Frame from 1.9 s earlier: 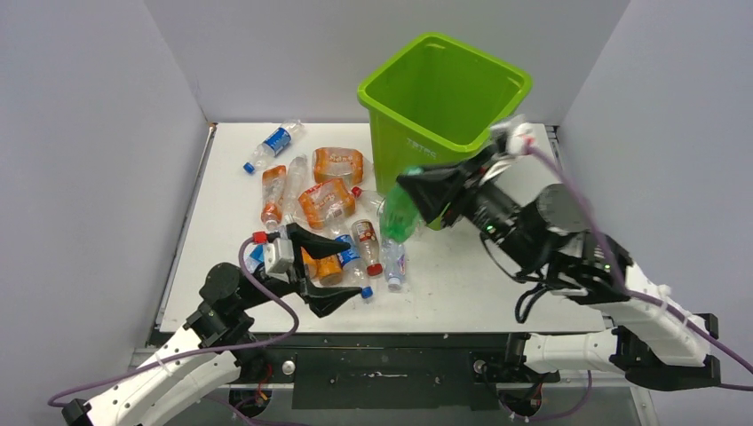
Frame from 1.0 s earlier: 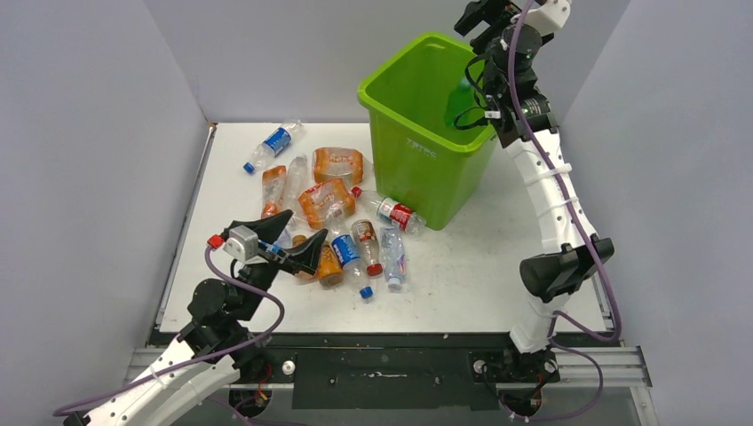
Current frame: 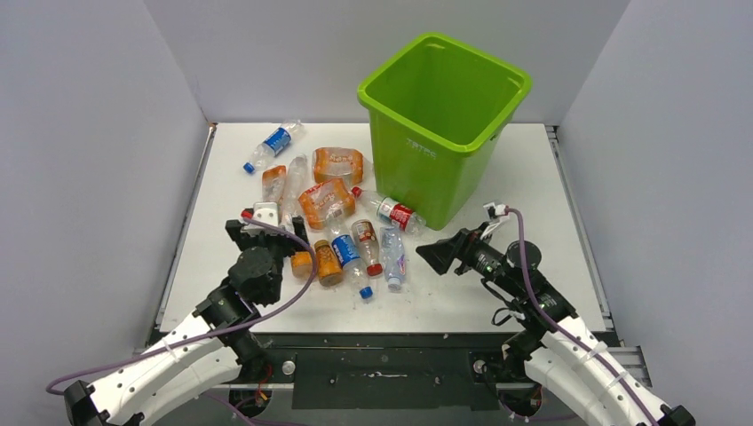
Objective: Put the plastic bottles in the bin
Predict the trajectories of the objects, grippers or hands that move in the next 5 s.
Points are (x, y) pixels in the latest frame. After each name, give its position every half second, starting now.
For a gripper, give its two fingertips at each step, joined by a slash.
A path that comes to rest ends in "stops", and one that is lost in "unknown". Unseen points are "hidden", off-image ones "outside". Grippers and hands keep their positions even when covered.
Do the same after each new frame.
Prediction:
clear bottle with white cap: (393, 258) (393, 258) (393, 258) (395, 256) (394, 249) (392, 252) (387, 270) (388, 284) (389, 290) (385, 283) (378, 267)
robot's left gripper: (257, 217)/(298, 216) (296, 225)/(333, 234) (303, 224)/(340, 234) (306, 225)/(343, 237) (305, 224)/(342, 237) (334, 238)/(359, 273) (365, 262)/(371, 300) (371, 259)/(372, 286) (375, 281)/(375, 286) (373, 286)/(374, 288) (368, 282)/(369, 285)
robot's right gripper: (418, 248)/(437, 242) (400, 281)/(423, 274) (384, 271)/(415, 266) (383, 270)/(412, 266) (394, 272)/(411, 269) (399, 278)/(413, 270) (398, 298)/(411, 288) (396, 309)/(408, 298) (393, 309)/(405, 299) (393, 274)/(411, 252) (436, 230)/(454, 213)

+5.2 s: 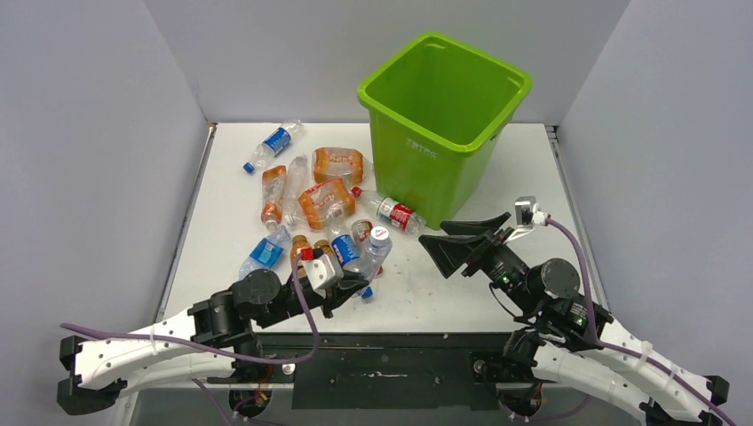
clear bottle with white cap: (372, 257) (372, 256) (372, 254) (373, 254) (376, 237) (419, 163) (462, 89) hidden hidden hidden hidden
robot's left gripper: (367, 277)/(368, 280) (372, 274)/(373, 277) (372, 273)/(373, 275) (372, 272)/(373, 274) (356, 251)/(376, 290) (333, 237)/(359, 274) (319, 228)/(350, 260) (309, 224)/(342, 251) (308, 222)/(344, 247) (298, 223)/(337, 243) (290, 223)/(329, 244)
robot's right gripper: (420, 235)/(440, 221) (391, 231)/(413, 212) (364, 236)/(388, 213) (368, 236)/(384, 224) (375, 211)/(392, 198) (461, 114)/(487, 111) (490, 36)/(519, 46) (472, 23)/(510, 43) (434, 85)/(473, 90) (405, 230)/(434, 222) (361, 298)/(388, 279)

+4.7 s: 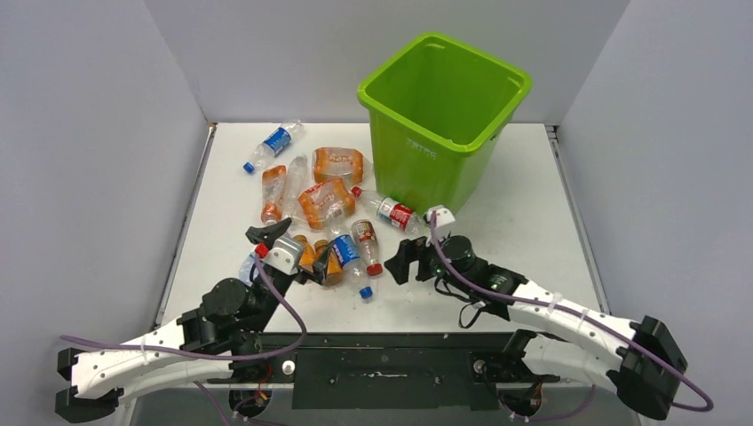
Pepsi bottle with blue cap: (348, 257) (348, 257) (347, 255) (348, 247) (372, 239) (379, 268) (379, 275) (379, 276) (375, 266) (353, 246) (360, 250)
wider orange juice bottle: (304, 258) (304, 258) (301, 258) (285, 260) stops
robot's left gripper: (292, 218)/(332, 240) (291, 223)/(330, 245) (295, 225)/(333, 249) (295, 225)/(333, 249) (323, 226)/(350, 265) (356, 235)/(356, 270) (366, 251)/(361, 275) (365, 256)/(365, 270) (369, 260)/(377, 276) stops
robot's right gripper: (386, 264)/(415, 252) (355, 297)/(381, 279) (356, 290)/(368, 282) (368, 286)/(378, 280) (399, 280)/(410, 272) (414, 305)/(424, 295) (411, 308)/(419, 297) (400, 307)/(424, 275) (447, 242)/(465, 215) (399, 237)/(424, 213) (371, 231)/(399, 206)

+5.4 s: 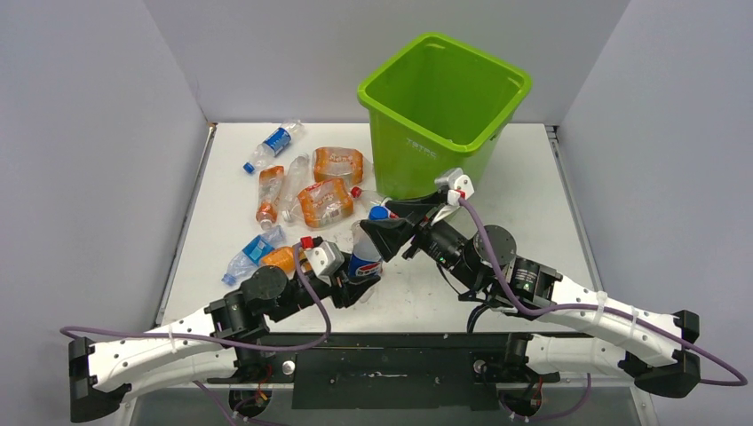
Pepsi bottle with blue cap: (367, 253) (390, 219) (414, 186) (434, 154) (447, 142) (460, 130) (469, 125) (474, 126) stops
robot's left gripper: (370, 260)/(379, 274) (363, 252)/(382, 284) (350, 241)/(373, 280) (353, 242)/(376, 280) (356, 245)/(378, 283) (357, 247)/(378, 286) (344, 238)/(370, 274) (326, 226)/(359, 255) (315, 222)/(351, 247) (305, 218)/(343, 240) (303, 218)/(342, 240)
robot's right gripper: (363, 220)/(385, 202) (368, 218)/(379, 210) (408, 155)/(423, 148) (461, 105)/(479, 104) (479, 30)/(497, 34) (500, 12)/(523, 25) (485, 41)/(521, 59) (475, 144)/(506, 144) (444, 213)/(471, 208) (378, 290)/(405, 273) (360, 275)/(391, 263)

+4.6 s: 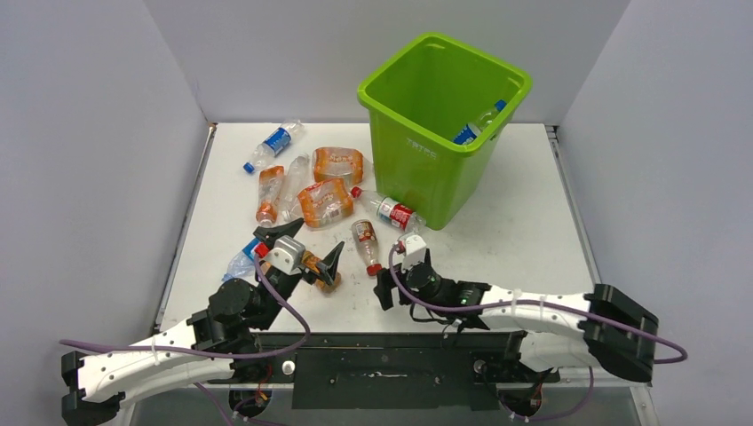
small bottle with wide red cap: (367, 246) (367, 246) (362, 244) (362, 244) (379, 251) (395, 272) (386, 295) (384, 307) (384, 296) (382, 272) (381, 264)
robot's left gripper: (304, 218)/(343, 240) (303, 218)/(342, 240) (306, 219)/(344, 242) (304, 218)/(342, 241) (328, 229)/(358, 264) (367, 268)/(379, 312) (366, 273)/(373, 307) (370, 281)/(374, 299) (370, 273)/(380, 296) (382, 273)/(397, 292) (383, 273)/(398, 291)
robot's right gripper: (376, 289)/(404, 274) (359, 268)/(390, 258) (353, 264)/(378, 254) (361, 267)/(373, 262) (385, 271)/(398, 264) (408, 298)/(420, 288) (401, 315)/(412, 305) (391, 325)/(401, 314) (397, 275)/(418, 252) (389, 245)/(410, 221) (373, 244)/(393, 223)

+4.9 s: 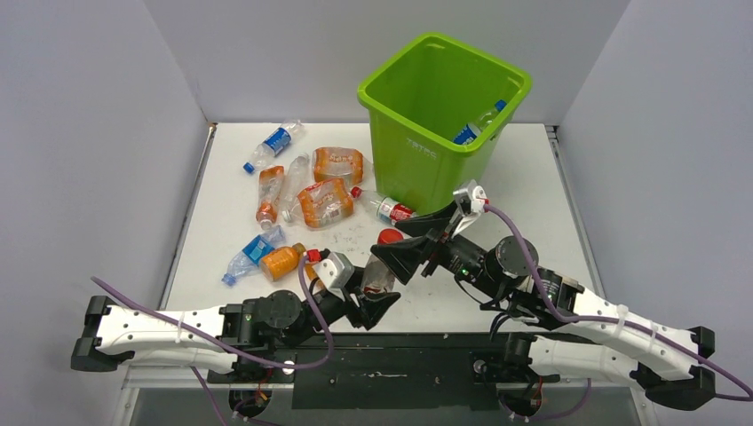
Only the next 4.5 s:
small bottle with wide red cap: (381, 265) (384, 262) (430, 171) (447, 144) (464, 118) (480, 107) hidden hidden hidden hidden
robot's left gripper: (383, 273)/(398, 291) (374, 259)/(402, 294) (293, 213)/(335, 240) (282, 219)/(325, 238) (283, 219)/(325, 237) (290, 219)/(331, 239) (292, 217)/(332, 235) (294, 221)/(333, 237) (294, 266)/(328, 263) (297, 284)/(327, 267)
robot's right gripper: (373, 245)/(395, 222) (372, 236)/(384, 224) (429, 134)/(447, 123) (477, 26)/(500, 32) (490, 26)/(508, 34) (484, 43)/(523, 59) (433, 97)/(475, 103) (420, 235)/(452, 224) (414, 269)/(442, 262) (409, 272)/(435, 267)

